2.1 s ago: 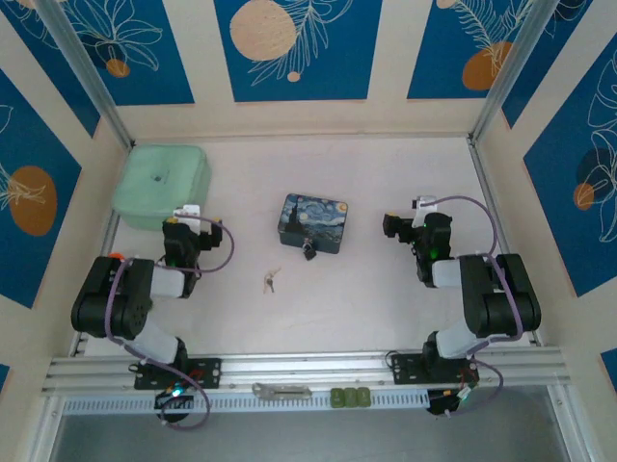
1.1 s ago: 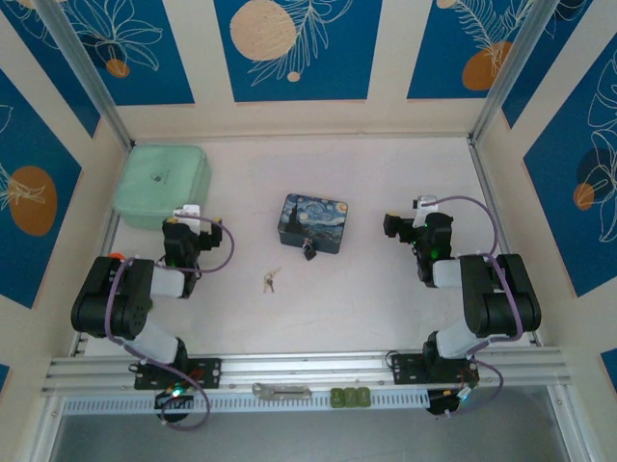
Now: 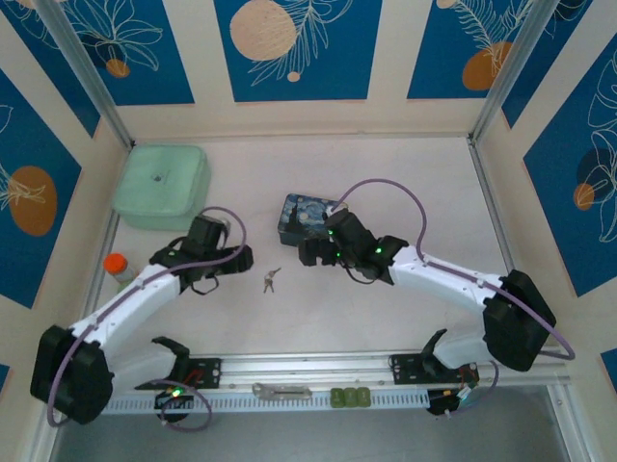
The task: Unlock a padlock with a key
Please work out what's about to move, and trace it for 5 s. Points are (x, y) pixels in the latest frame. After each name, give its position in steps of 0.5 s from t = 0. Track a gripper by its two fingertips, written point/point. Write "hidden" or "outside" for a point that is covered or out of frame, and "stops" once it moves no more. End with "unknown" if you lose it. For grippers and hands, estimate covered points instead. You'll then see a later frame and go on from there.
set of small metal keys: (270, 280) (270, 280) (270, 281) (277, 276) (290, 251) (295, 226) (296, 225) stops
left gripper: (245, 250)/(248, 256) (277, 266)/(274, 277) (279, 271)/(273, 279) (279, 268)/(277, 271) (289, 243)/(289, 245) (297, 214)/(297, 217) (299, 212)/(299, 215) (298, 212)/(298, 215) (301, 210)/(301, 213) stops
right gripper: (305, 247)/(305, 251) (331, 243)/(331, 246) (346, 243)/(346, 246) (338, 239)/(338, 243) (320, 228)/(321, 233) (306, 220)/(308, 225) (299, 217)/(301, 223) (298, 213)/(297, 227) (300, 211)/(298, 228) (302, 211)/(300, 229) (304, 210)/(303, 232)

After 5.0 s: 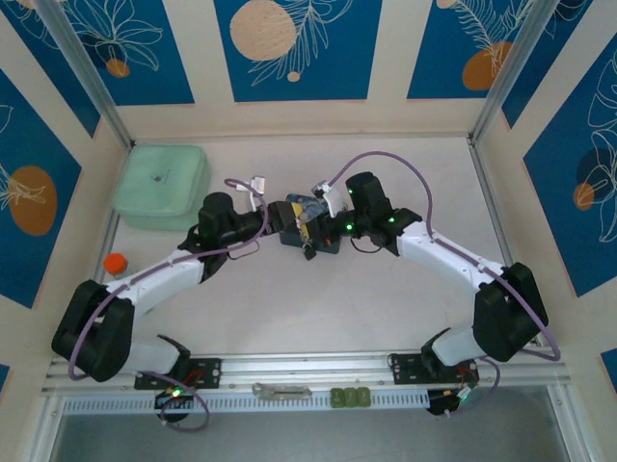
left gripper: (303, 208)/(302, 212) (301, 212)/(300, 216) (296, 214)/(295, 217) (289, 217)/(288, 220) (291, 212)/(292, 221) (296, 200)/(301, 218) (304, 197)/(303, 219) stops
right gripper: (304, 210)/(303, 232) (303, 211)/(302, 233) (300, 213)/(298, 233) (293, 221)/(287, 232) (294, 219)/(291, 226) (303, 213)/(303, 216) (301, 214)/(301, 217) (303, 207)/(303, 210) (307, 209)/(307, 211) stops

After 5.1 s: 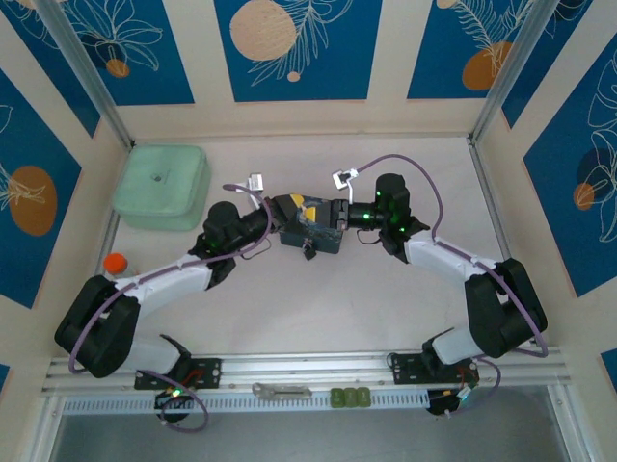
set of small metal keys: (304, 216) (308, 217) (329, 228) (343, 244) (344, 242) (345, 251) (345, 255) (345, 254) (345, 251) stops
small black padlock: (309, 250) (309, 250) (309, 250) (309, 250) hidden (325, 247) (330, 238) (334, 231) stops
blue Starry Night tin box: (313, 223) (313, 223) (313, 223) (313, 223) (315, 221) (318, 220) (326, 215) (334, 213) stops
left gripper: (303, 198)/(306, 220) (304, 201)/(305, 223) (309, 224)/(301, 241) (316, 248)/(305, 260) (320, 247)/(313, 254) (329, 249)/(325, 252) (335, 239)/(333, 243) (339, 231)/(336, 235) stops
right gripper: (305, 212)/(305, 215) (309, 213)/(309, 216) (330, 228)/(330, 231) (343, 242)/(343, 244) (345, 240)/(345, 243) (345, 247)/(345, 250) (346, 251)/(346, 254) (346, 252)/(346, 254) (347, 248)/(347, 251) stops

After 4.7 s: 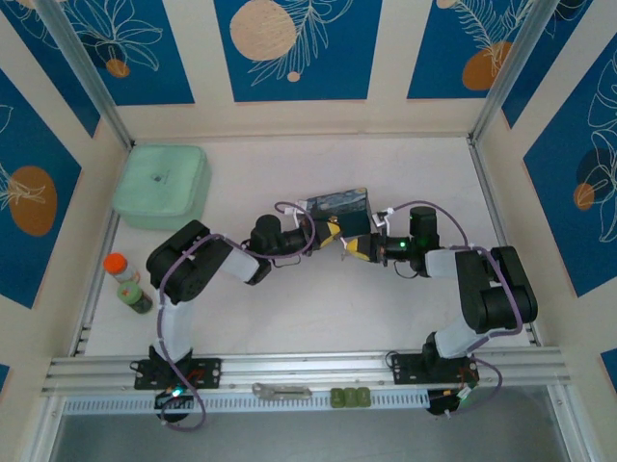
set of small metal keys: (344, 248) (344, 248) (344, 248) (344, 244) (343, 238) (339, 235) (340, 236) (341, 237) (343, 239) stops
right gripper: (345, 245)/(345, 248) (346, 245)/(346, 248) (345, 245)/(345, 248) (345, 240)/(345, 243) (345, 233)/(345, 236) (341, 232)/(341, 235) (342, 233)/(342, 236) (343, 234)/(343, 237) (345, 236)/(345, 239) stops

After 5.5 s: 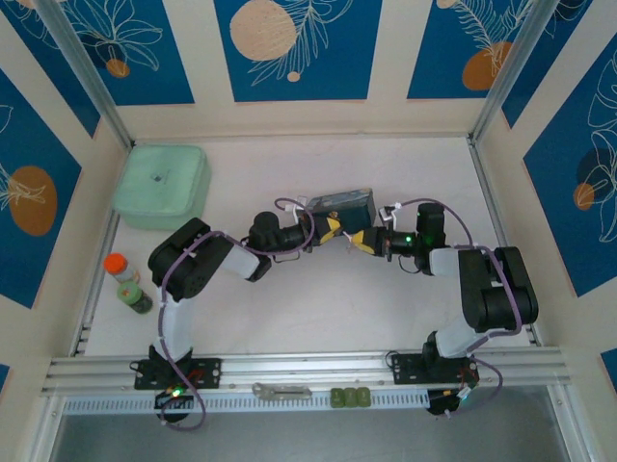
set of small metal keys: (348, 240) (346, 240) (344, 237) (341, 233) (341, 233) (341, 235) (335, 234) (330, 230) (333, 231) (338, 236) (335, 243)
small black padlock: (336, 224) (336, 223) (336, 223) (335, 222) (334, 222) (334, 224) (328, 221) (323, 219) (326, 221) (330, 226) (325, 234)
blue Starry Night tin box: (341, 214) (341, 214) (340, 212) (339, 210) (338, 210) (338, 212) (331, 209) (322, 204) (323, 208) (327, 213) (326, 214)
left gripper: (339, 224)/(337, 229) (339, 223)/(337, 228) (339, 223)/(337, 227) (339, 222)/(337, 227) (338, 223)/(336, 227) (338, 225)/(336, 229) (333, 222)/(330, 226) (328, 220)/(326, 224) (332, 222)/(329, 226) (335, 226)/(333, 230) (329, 232)/(326, 237)
right gripper: (351, 237)/(351, 240) (349, 237)/(349, 240) (346, 234)/(346, 237) (343, 230)/(343, 233) (342, 230)/(342, 233) (342, 233)/(341, 236) (336, 231)/(335, 234) (332, 227)/(331, 230) (336, 223)/(334, 236) (345, 233)/(339, 251) (360, 230)/(360, 247)

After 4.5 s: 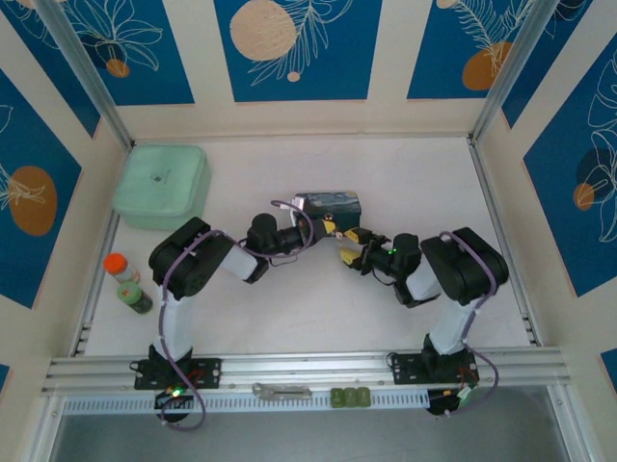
set of small metal keys: (338, 236) (335, 243) (332, 250) (335, 253) (335, 253) (336, 253) (336, 252) (336, 252) (333, 251) (326, 248) (321, 245)
small black padlock: (330, 226) (325, 234) (320, 242) (323, 245) hidden hidden hidden hidden hidden hidden (314, 234)
left gripper: (335, 226)/(333, 230) (329, 232)/(326, 237) (324, 238)/(319, 244) (299, 225)/(288, 242) (283, 217)/(273, 239) (275, 213)/(263, 238) (277, 213)/(263, 239) stops
right gripper: (345, 233)/(339, 251) (360, 230)/(360, 247) (374, 226)/(381, 243) (329, 221)/(330, 237) (323, 232)/(318, 247) (322, 238)/(312, 253) (325, 238)/(317, 251) (325, 239)/(320, 247) (323, 239)/(319, 243) (318, 237)/(316, 241) (315, 233)/(313, 237)

